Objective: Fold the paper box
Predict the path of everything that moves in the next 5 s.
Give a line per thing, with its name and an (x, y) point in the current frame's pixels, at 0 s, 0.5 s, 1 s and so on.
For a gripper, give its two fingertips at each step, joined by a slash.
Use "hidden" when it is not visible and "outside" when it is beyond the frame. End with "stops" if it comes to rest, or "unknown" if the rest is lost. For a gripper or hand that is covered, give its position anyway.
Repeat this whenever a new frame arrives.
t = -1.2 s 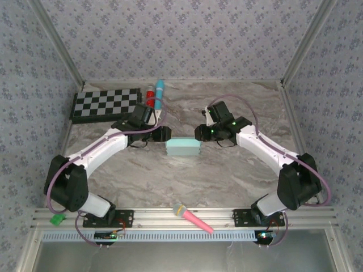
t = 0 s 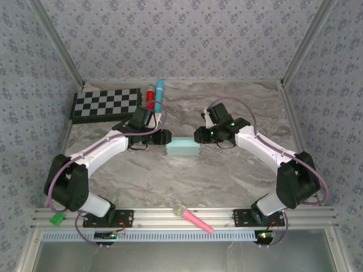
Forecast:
robot's left gripper: (162, 138)/(170, 138) (161, 140)/(170, 140) (161, 142)/(170, 142) (164, 143)/(170, 143) (164, 143)/(169, 143) (162, 141)/(170, 141) (164, 130)/(180, 136) (176, 133)/(186, 149) (178, 138)/(182, 147) (178, 133)/(182, 140) (178, 127)/(181, 135)
robot's right gripper: (196, 138)/(203, 138) (196, 140)/(202, 140) (196, 142)/(202, 142) (197, 142)/(202, 142) (196, 140)/(201, 140) (195, 138)/(201, 138) (205, 134)/(211, 134) (219, 138)/(226, 138) (220, 138)/(227, 138) stops

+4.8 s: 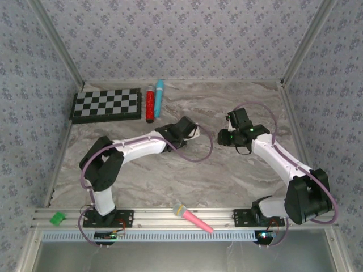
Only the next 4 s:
robot's left gripper: (177, 128)/(180, 136) (181, 130)/(183, 138) (183, 129)/(186, 142) (182, 128)/(188, 146) (164, 121)/(180, 135) (116, 127)/(138, 129) (93, 142)/(114, 136) (98, 135)/(118, 132) (105, 132)/(124, 131)
robot's right gripper: (221, 139)/(228, 140) (222, 139)/(229, 140) (222, 139)/(229, 140) (222, 140)/(229, 140) (222, 140)/(229, 141) (236, 142)/(244, 144) (256, 143)/(264, 147) (253, 133)/(264, 135) (248, 128)/(260, 129)

